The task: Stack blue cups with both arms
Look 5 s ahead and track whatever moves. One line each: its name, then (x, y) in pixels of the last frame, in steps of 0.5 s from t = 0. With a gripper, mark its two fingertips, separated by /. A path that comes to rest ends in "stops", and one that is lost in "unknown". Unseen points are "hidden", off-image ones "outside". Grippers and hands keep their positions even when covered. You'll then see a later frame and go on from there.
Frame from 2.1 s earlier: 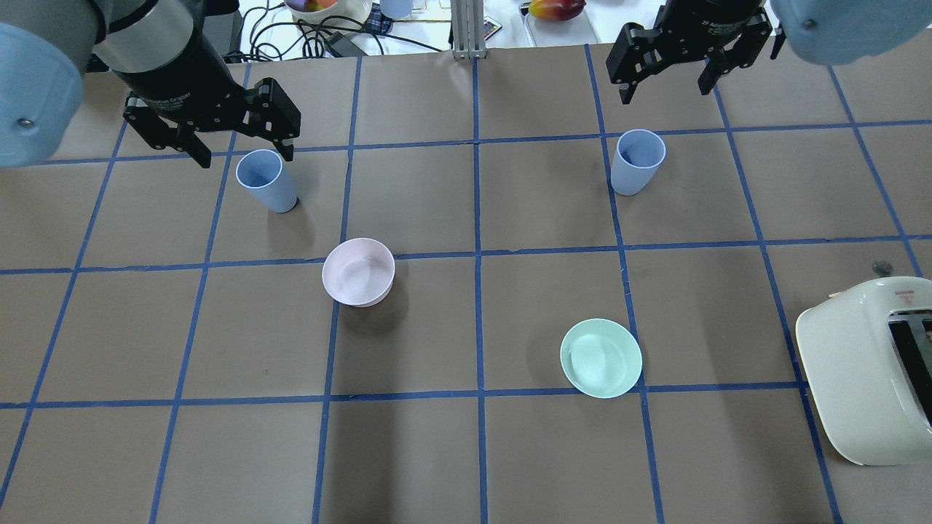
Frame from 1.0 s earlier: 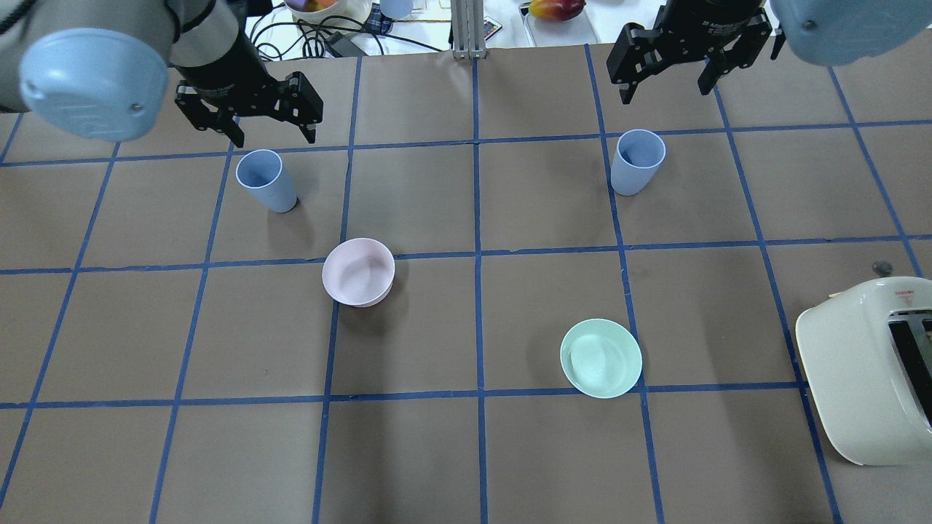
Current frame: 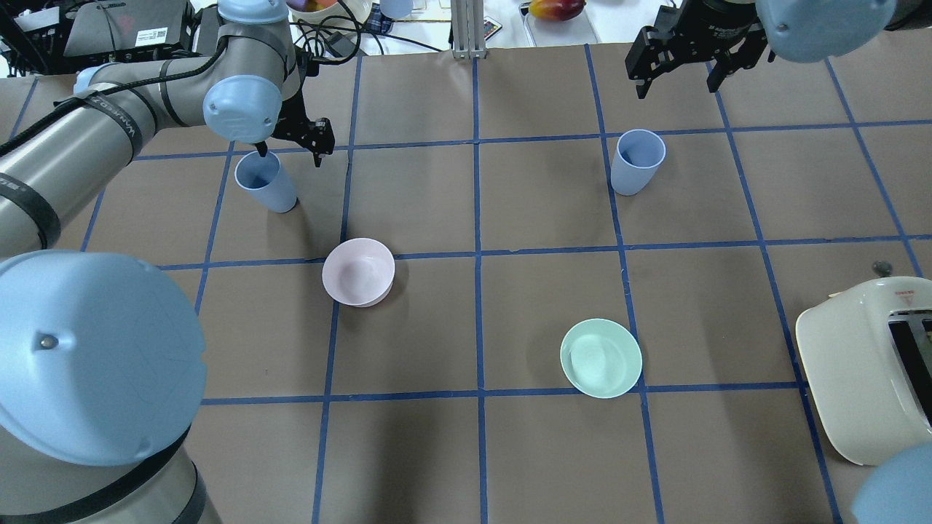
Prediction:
blue cup: (268, 180) (265, 184) (264, 184) (262, 183) (263, 183) (266, 181) (267, 180) (268, 178) (303, 171) (378, 180) (457, 216)
robot's left gripper: (265, 153)/(316, 161) (259, 164)/(310, 172) (258, 159)/(309, 167) (257, 156)/(308, 165) (257, 155)/(308, 163) (257, 152)/(309, 161) (265, 162)/(308, 169) (282, 169)/(290, 170) (307, 159)/(310, 160) (417, 158)/(419, 158) (494, 201)/(497, 201)
robot's right gripper: (643, 93)/(708, 88) (661, 97)/(721, 92) (665, 84)/(726, 78) (661, 88)/(721, 83) (660, 89)/(720, 84) (661, 89)/(720, 83) (660, 92)/(719, 87) (652, 107)/(708, 102) (639, 132)/(691, 128) (636, 152)/(685, 148) (640, 150)/(685, 148)

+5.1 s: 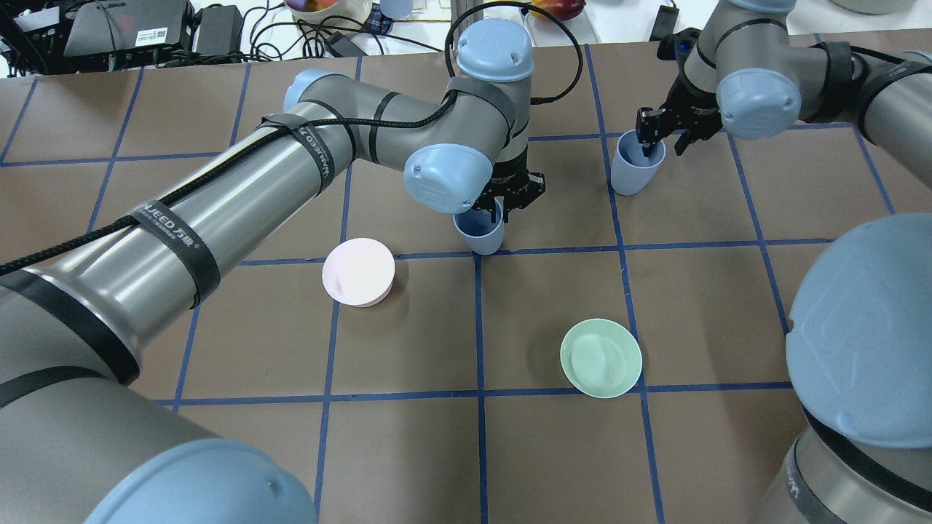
blue cup: (636, 162) (637, 159) (629, 144) (587, 140) (518, 156) (486, 174) (486, 182) (485, 193) (485, 206) stops
robot's left gripper: (495, 214)/(503, 214) (474, 207)/(520, 204) (420, 174)/(487, 167) (338, 215)/(416, 209) (257, 163)/(332, 163) (219, 147)/(294, 145) (218, 154)/(293, 152) (213, 163)/(289, 157) stops
robot's right gripper: (644, 151)/(679, 150) (658, 150)/(663, 150) (657, 136)/(660, 136) (607, 120)/(610, 120) (529, 143)/(532, 143) (513, 170)/(516, 170) (513, 176)/(516, 177) (511, 181)/(515, 181) (503, 179)/(524, 181) (553, 116)/(613, 115) (661, 107)/(734, 100)

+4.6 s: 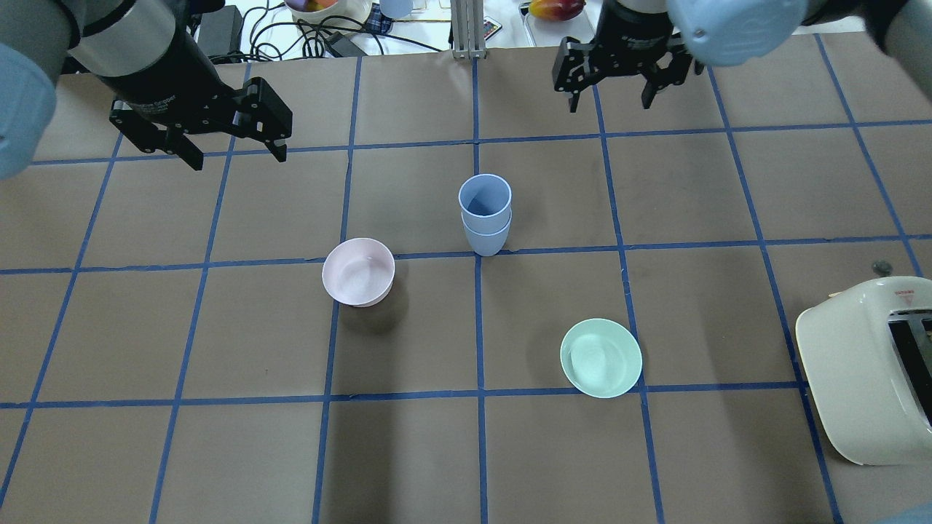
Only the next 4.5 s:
robot's right gripper: (573, 109)/(640, 106) (668, 110)/(742, 103) (667, 110)/(741, 102) (659, 108)/(735, 98) (656, 102)/(731, 92) (650, 105)/(724, 96) stops

